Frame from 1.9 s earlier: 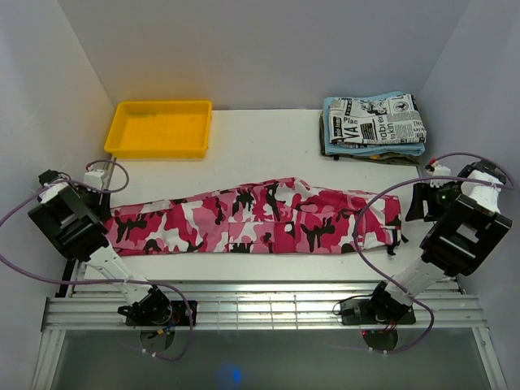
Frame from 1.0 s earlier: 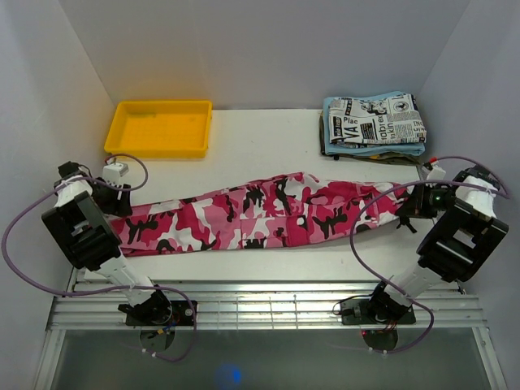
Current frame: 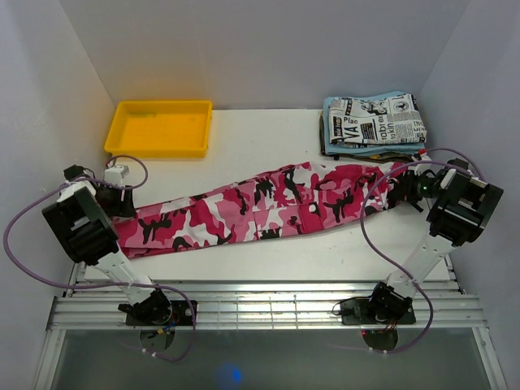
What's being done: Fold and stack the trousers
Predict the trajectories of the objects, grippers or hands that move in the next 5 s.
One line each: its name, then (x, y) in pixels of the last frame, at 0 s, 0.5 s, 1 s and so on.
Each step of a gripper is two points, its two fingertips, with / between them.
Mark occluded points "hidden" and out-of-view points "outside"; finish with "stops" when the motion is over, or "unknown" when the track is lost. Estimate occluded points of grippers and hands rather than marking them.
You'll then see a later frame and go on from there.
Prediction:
pink camouflage trousers: (262, 210) (262, 210) (262, 210) (258, 218) (252, 232) stops
robot's left gripper: (122, 212)/(136, 214) (177, 170)/(187, 186) (263, 206)/(265, 223) (258, 228)/(257, 240) (281, 170)/(285, 188) (280, 183)/(287, 194) (280, 186)/(288, 196) (286, 177)/(293, 185) (291, 185)/(297, 194) (293, 192)/(296, 196) (298, 190)/(298, 190)
robot's right gripper: (388, 196)/(388, 196) (389, 198)/(389, 198) (394, 188)/(394, 188) (394, 210)/(395, 210) (389, 217)/(392, 217) (380, 214)/(389, 219) (383, 210)/(391, 214) (378, 211)/(386, 217) (378, 208)/(386, 217) stops

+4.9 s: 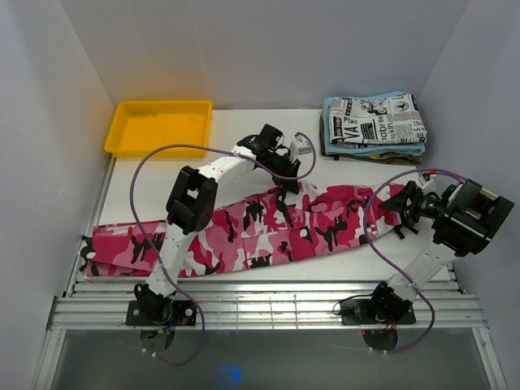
pink camouflage trousers: (252, 232) (249, 220) (249, 221) (251, 222) (258, 223) (270, 224) (276, 225) (276, 225) (276, 225) (275, 222) (274, 221)
robot's left gripper: (299, 193)/(299, 193) (289, 172)/(289, 172) (285, 178)/(285, 178) (254, 163)/(264, 172) (164, 186)/(180, 188) (147, 200)/(165, 201) (84, 218)/(105, 209) (90, 247)/(106, 235) (104, 247)/(110, 241) (134, 170)/(134, 170) (124, 188)/(124, 188)
robot's right gripper: (378, 206)/(386, 217) (378, 206)/(386, 218) (378, 206)/(386, 217) (385, 216)/(386, 217) (403, 225)/(404, 226) (408, 227)/(430, 233) (415, 203)/(441, 201) (389, 194)/(412, 190) (380, 198)/(401, 194) (379, 209)/(394, 206) (383, 214)/(394, 212)

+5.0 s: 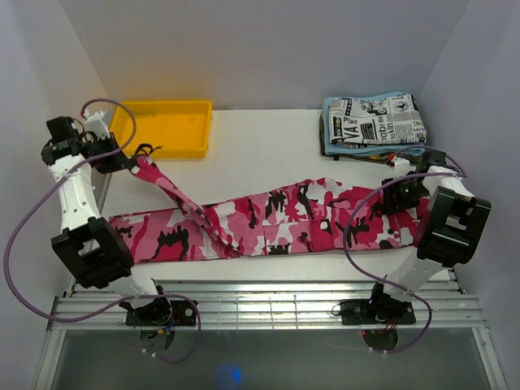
robot's left gripper: (132, 164)/(132, 164) (121, 250)/(121, 250) (112, 248)/(112, 248) (110, 246)/(110, 246) (111, 247)/(111, 247) (112, 247)/(112, 247) (106, 248)/(106, 248) (107, 260)/(119, 259) (114, 201)/(125, 203) (120, 207)/(128, 207) (124, 210)/(126, 210)
robot's right gripper: (382, 213)/(393, 210) (383, 210)/(390, 209) (319, 164)/(326, 157) (313, 179)/(316, 169) (311, 185)/(312, 176) (309, 187)/(308, 179) (315, 183)/(315, 183) (323, 185)/(323, 185) stops

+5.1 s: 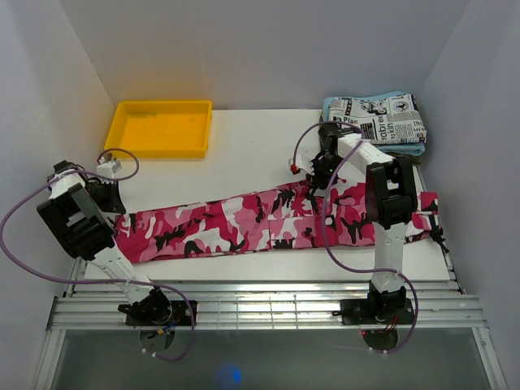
robot's left gripper: (125, 211)/(126, 211) (117, 214)/(117, 214) (107, 213)/(107, 213) (114, 209)/(126, 209) (123, 214)/(127, 214) (121, 218)/(130, 217) (120, 217)/(128, 217) (119, 215)/(119, 215) (108, 210)/(113, 210) (101, 227)/(117, 223) (117, 246)/(131, 240)
robot's right gripper: (322, 189)/(322, 189) (322, 189)/(322, 189) (322, 189)/(322, 189) (322, 189)/(322, 189) (322, 189)/(322, 189) (322, 189)/(322, 189) (322, 189)/(322, 189) (322, 189)/(322, 189) (321, 192)/(321, 187) (313, 182)/(316, 162) (335, 235)/(335, 221)

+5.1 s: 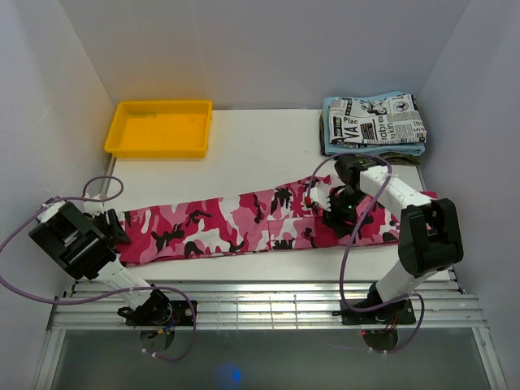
pink camouflage trousers: (279, 221) (275, 219) (254, 212) (257, 212) (265, 211) (272, 210) (277, 210) (285, 211) stops
robot's left gripper: (118, 246)/(131, 241) (131, 242)/(131, 242) (95, 212)/(95, 212) (130, 201)/(130, 201) (181, 176)/(181, 176) (112, 167)/(112, 167) (177, 163)/(177, 163) (240, 193)/(240, 193) (259, 202)/(259, 202) (254, 203)/(276, 203) (177, 188)/(199, 182)
robot's right gripper: (338, 238)/(337, 224) (341, 235)/(341, 229) (328, 215)/(329, 204) (336, 204)/(340, 195) (368, 192)/(375, 188) (371, 193)/(377, 189) (371, 193)/(377, 189) (373, 195)/(380, 192) (373, 197)/(380, 194) (372, 197)/(378, 193) (320, 189)/(328, 186)

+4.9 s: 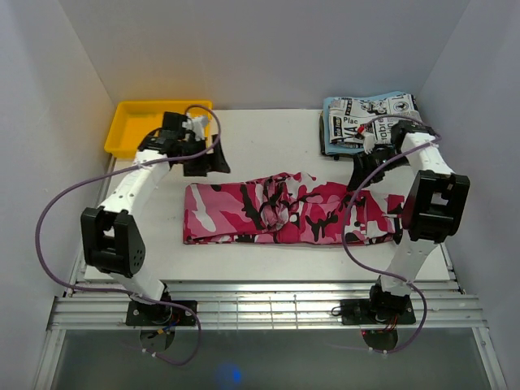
robot's left gripper: (209, 175)/(230, 172) (168, 211)/(188, 218) (197, 215)/(201, 233) (205, 227)/(205, 245) (209, 220)/(209, 236) (212, 220)/(211, 239) (192, 190)/(207, 205) (175, 189)/(194, 197) (152, 194)/(172, 194) (139, 195)/(159, 195) (149, 199)/(168, 214)
robot's right gripper: (346, 190)/(353, 187) (292, 192)/(303, 192) (281, 199)/(292, 201) (279, 204)/(289, 207) (280, 206)/(290, 209) (285, 204)/(295, 208) (271, 204)/(283, 207) (266, 210)/(267, 210) (233, 187)/(234, 187) (213, 184)/(213, 185) (239, 205)/(239, 205)

